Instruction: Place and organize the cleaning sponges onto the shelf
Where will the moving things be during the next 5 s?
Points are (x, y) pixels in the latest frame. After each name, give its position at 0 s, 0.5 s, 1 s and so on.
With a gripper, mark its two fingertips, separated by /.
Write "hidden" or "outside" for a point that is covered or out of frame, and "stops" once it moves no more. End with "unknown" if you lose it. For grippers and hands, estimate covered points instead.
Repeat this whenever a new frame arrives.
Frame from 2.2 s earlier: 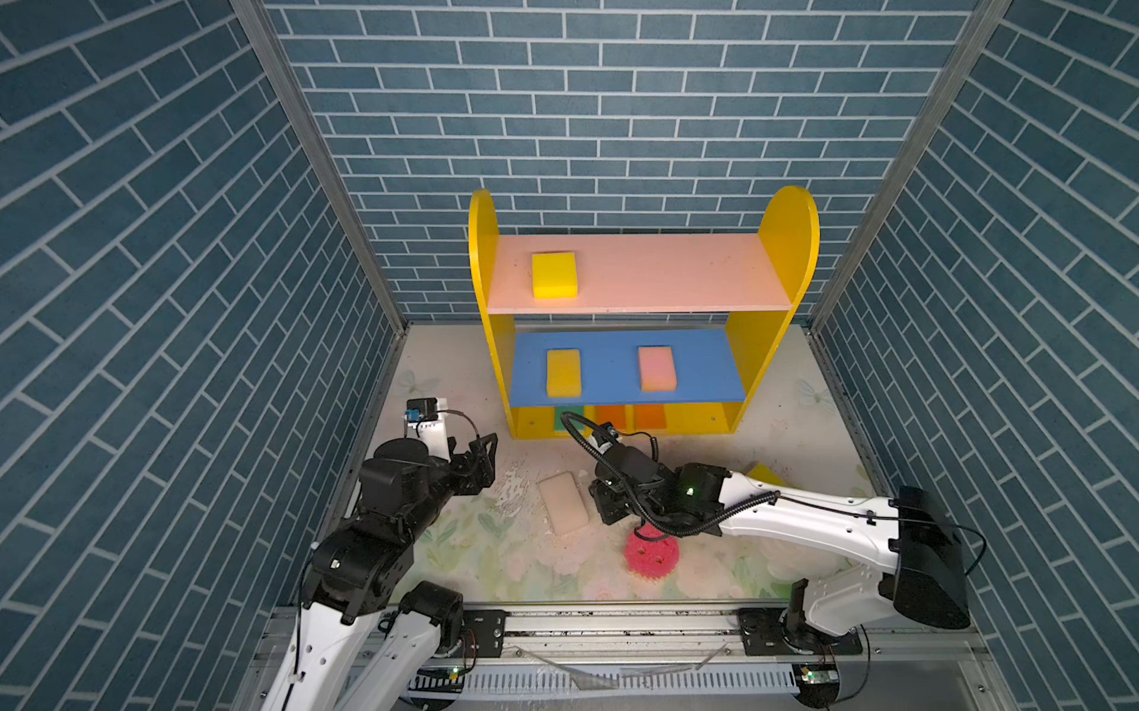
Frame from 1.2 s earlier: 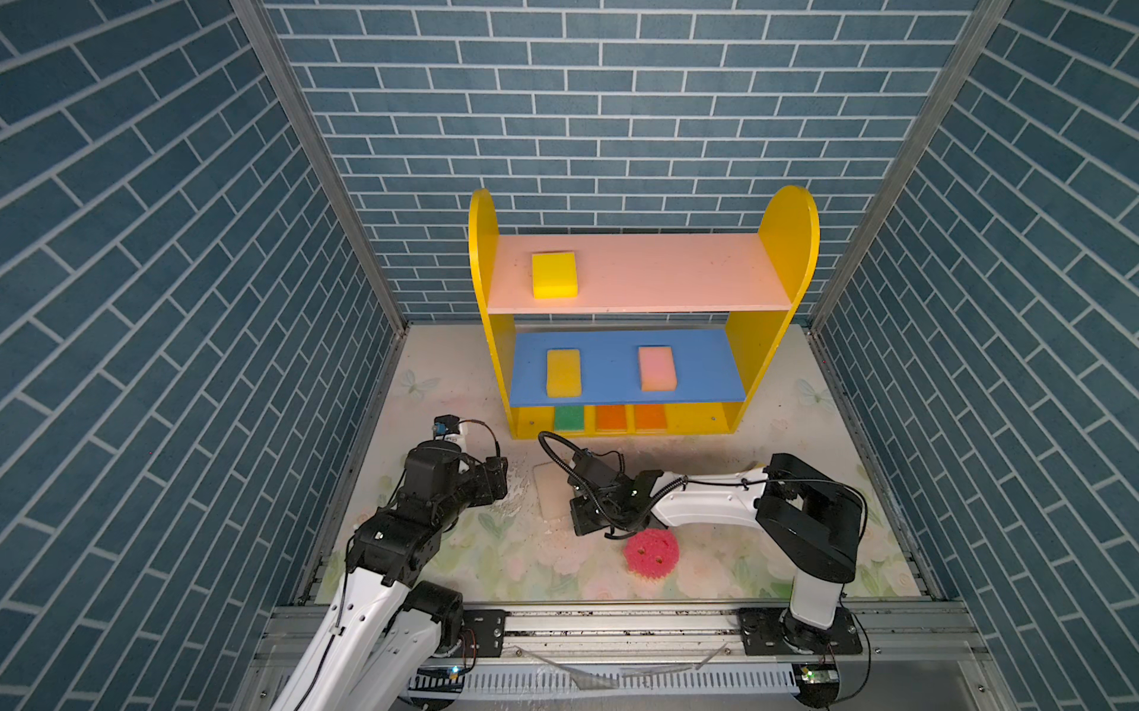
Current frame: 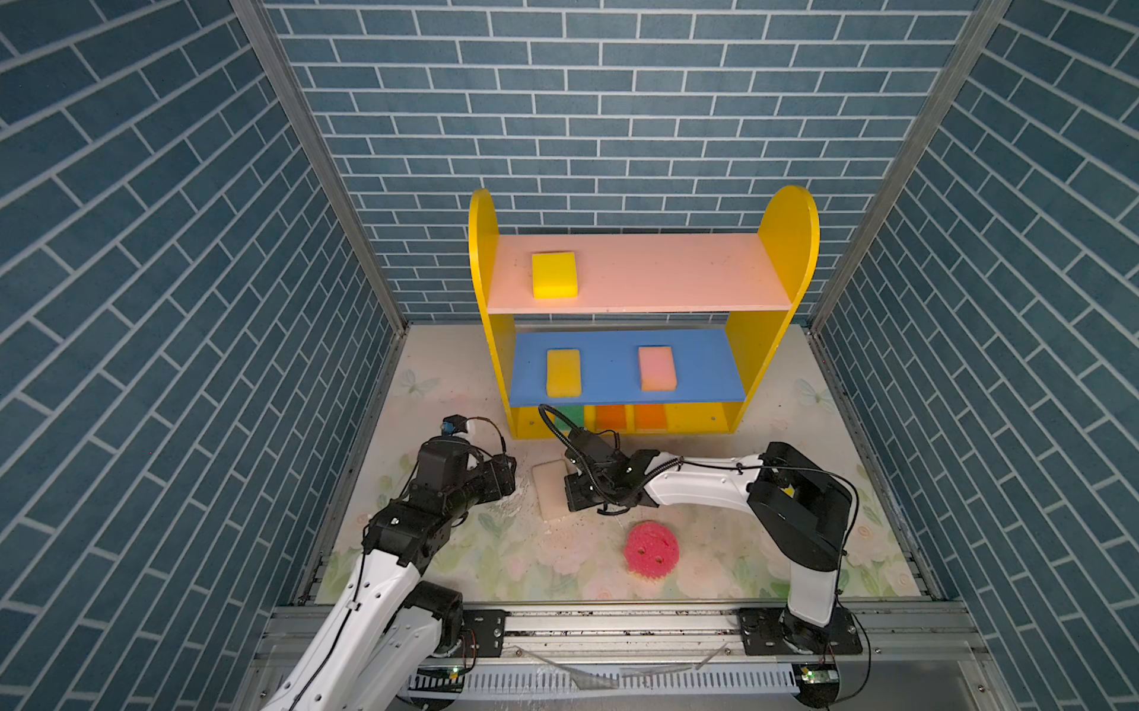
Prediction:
beige rectangular sponge: (553, 489) (576, 469) (593, 423) (604, 370) stops
robot's right gripper: (570, 493)/(570, 493) (590, 467)/(591, 467) (622, 404)/(623, 404) (620, 366)/(620, 366) (619, 369)/(620, 369) (622, 371)/(623, 371) (623, 369)/(626, 369) (621, 373)/(621, 373) (618, 393)/(618, 393) stops

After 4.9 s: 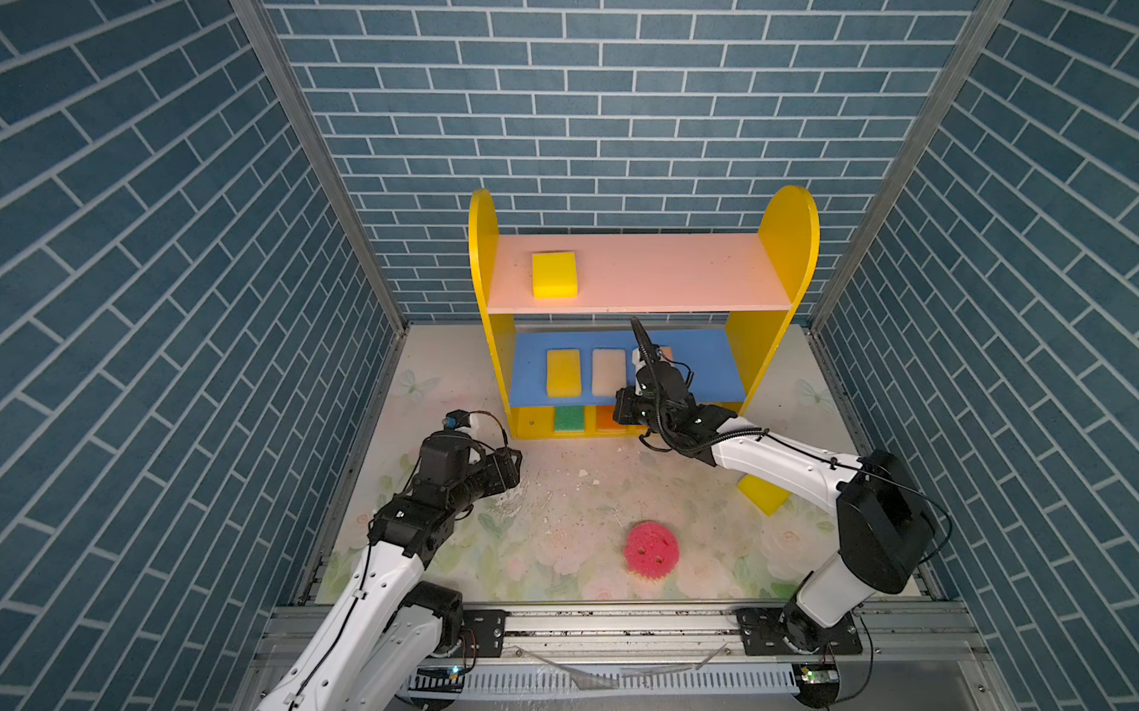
yellow square sponge: (765, 489) (765, 489) (765, 489) (765, 489) (764, 489) (727, 485) (669, 469) (593, 457) (576, 446) (553, 488) (549, 518)
robot's left gripper: (488, 463)/(520, 455) (488, 464)/(520, 455) (488, 464)/(520, 455) (507, 465)/(531, 457) (508, 470)/(533, 461) (508, 472)/(534, 462) (509, 472)/(534, 463) (506, 468)/(532, 460) (504, 443)/(532, 436) (483, 439)/(516, 434) (484, 487)/(517, 479)
robot's right gripper: (618, 394)/(618, 394) (619, 395)/(620, 395) (623, 405)/(624, 405) (718, 463)/(737, 474) (775, 488)/(794, 507) (740, 497)/(744, 499) (688, 485)/(688, 485) (604, 473)/(605, 473) (603, 433)/(603, 433) (573, 479)/(574, 479) (565, 520)/(565, 520)

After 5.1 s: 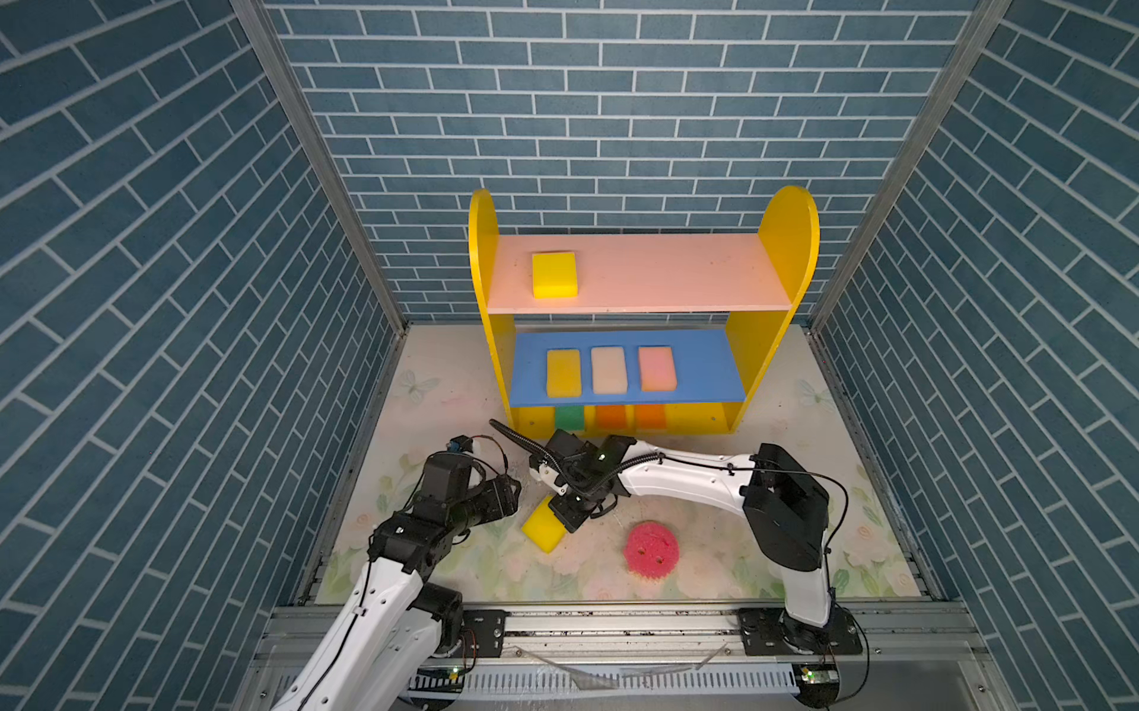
yellow square sponge: (548, 524) (553, 507) (554, 494) (555, 482) (543, 437) (533, 408) (531, 399) (532, 395) (532, 393) (609, 313) (623, 295)
robot's left gripper: (488, 495)/(520, 486) (523, 494)/(549, 484) (539, 489)/(559, 479) (552, 480)/(557, 477) (542, 434)/(543, 434) (534, 402)/(534, 402) (532, 397)/(532, 397) (531, 393)/(531, 393) (530, 392)/(531, 391) (496, 389)/(510, 396) (479, 422)/(508, 426)
robot's right gripper: (563, 517)/(563, 516) (565, 504)/(566, 504) (569, 487)/(570, 487) (571, 475)/(572, 474) (595, 451)/(607, 448) (553, 438)/(571, 433) (537, 424)/(551, 417) (529, 424)/(545, 416) (538, 417)/(538, 417) (610, 340)/(611, 340) (641, 295)/(641, 295)

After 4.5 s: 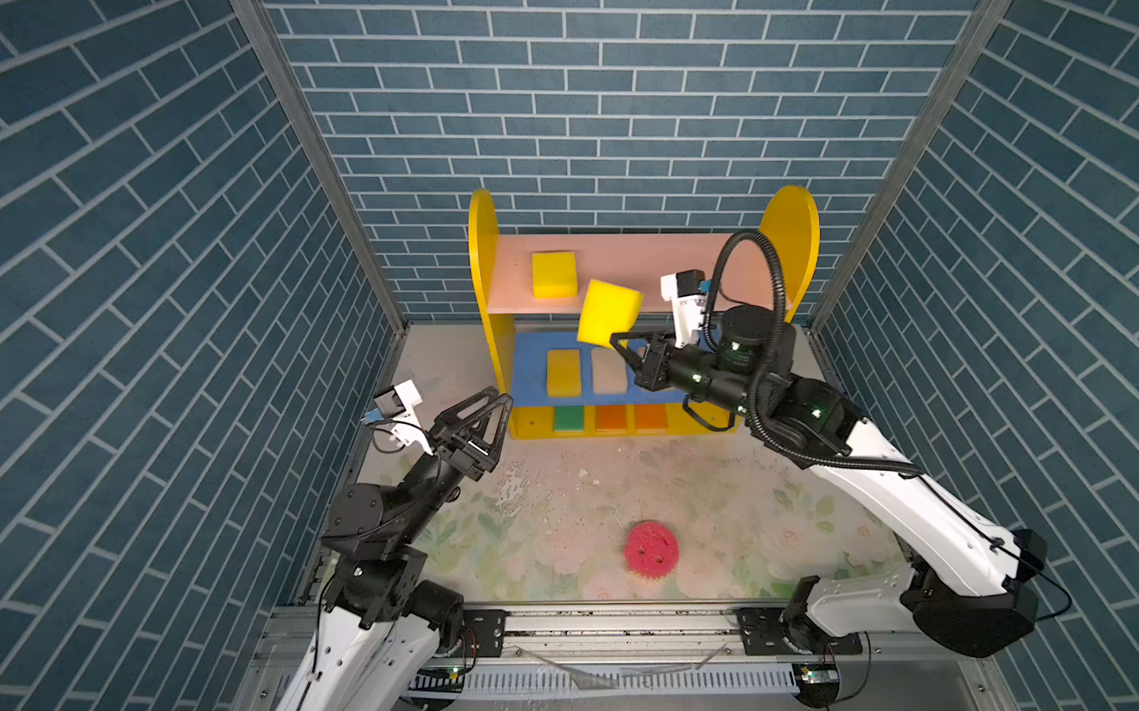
yellow square sponge: (609, 313) (623, 295) (629, 284) (624, 281) (618, 279) stops
robot's left gripper: (496, 389)/(510, 396) (479, 422)/(508, 426) (483, 422)/(513, 425) stops
robot's right gripper: (610, 340)/(611, 340) (641, 295)/(641, 295) (638, 303)/(639, 303) (629, 296)/(630, 297) (628, 294)/(628, 294) (629, 286)/(635, 289) (628, 276)/(641, 283) (635, 267)/(651, 276) (628, 271)/(643, 279) (628, 271)/(644, 279) (660, 275)/(677, 282)

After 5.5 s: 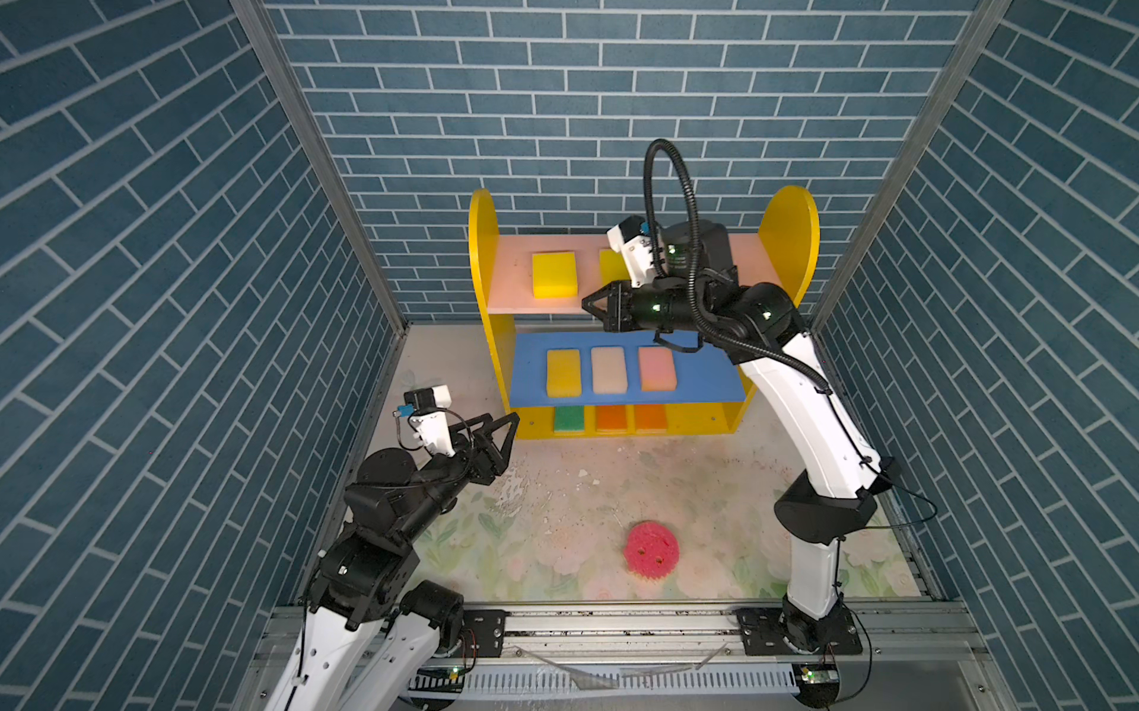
round pink smiley sponge: (651, 549) (651, 549) (651, 549) (651, 549) (651, 549) (651, 549) (651, 549) (651, 549) (651, 549) (651, 549) (626, 533)
robot's left gripper: (492, 416)/(517, 416) (498, 423)/(522, 425) (499, 426)/(523, 427) (497, 430)/(521, 431) (496, 432)/(521, 433) (494, 433)/(519, 434) (492, 435)/(518, 437) (477, 434)/(510, 436) (492, 441)/(522, 441) (504, 448)/(532, 443) (513, 443)/(540, 436)
robot's right gripper: (585, 302)/(585, 302) (543, 311)/(544, 311) (531, 304)/(531, 303) (532, 300)/(533, 300) (530, 298)/(530, 298) (532, 293)/(533, 293) (531, 310)/(531, 310) (631, 377)/(653, 372) (674, 470)/(706, 471) (665, 535)/(694, 539) (633, 520)/(650, 523)

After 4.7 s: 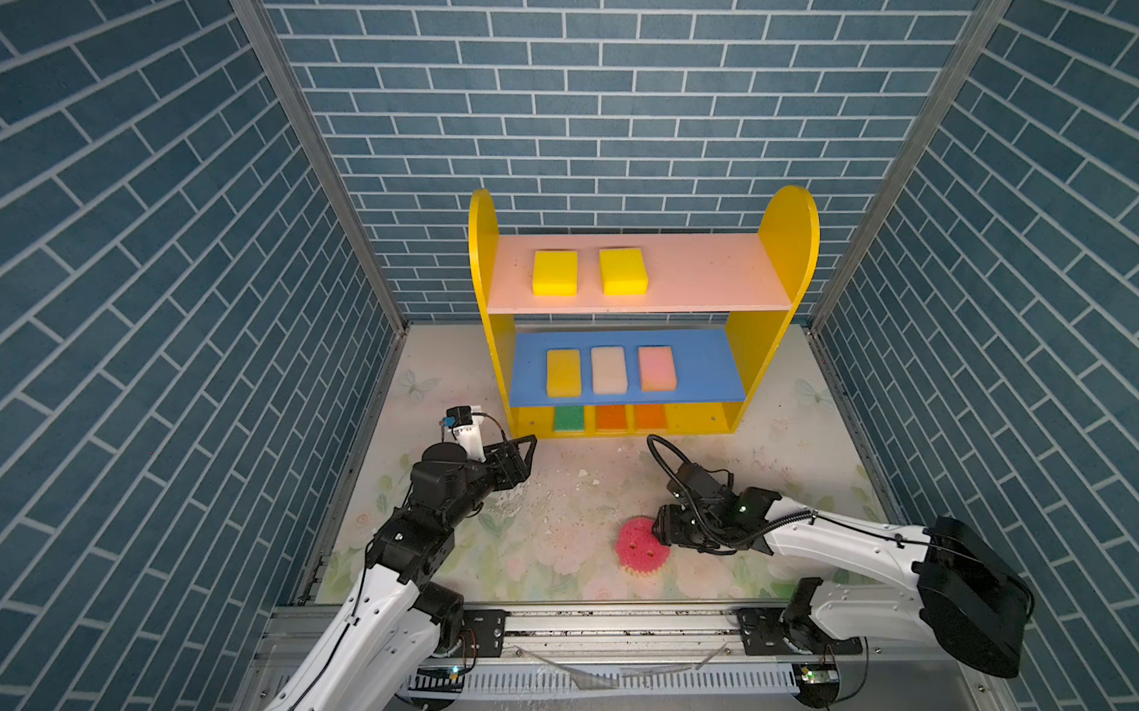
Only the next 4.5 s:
round pink smiley sponge: (643, 544) (615, 526) (593, 501) (578, 467) (564, 448) (558, 439) (558, 425) (557, 416) (553, 411) (553, 407)
robot's left gripper: (507, 445)/(535, 439) (510, 442)/(539, 436) (512, 447)/(544, 441) (529, 463)/(559, 459) (542, 463)/(564, 458) (553, 448)/(560, 446) (555, 434)/(560, 432) (552, 424)/(557, 423) stops
robot's right gripper: (654, 532)/(679, 536) (622, 513)/(629, 514) (607, 489)/(612, 489) (598, 461)/(602, 461) (573, 434)/(576, 434) (574, 430)/(577, 430) (588, 417)/(607, 417) (581, 411)/(597, 413) (566, 409)/(581, 412) (563, 403)/(573, 405)

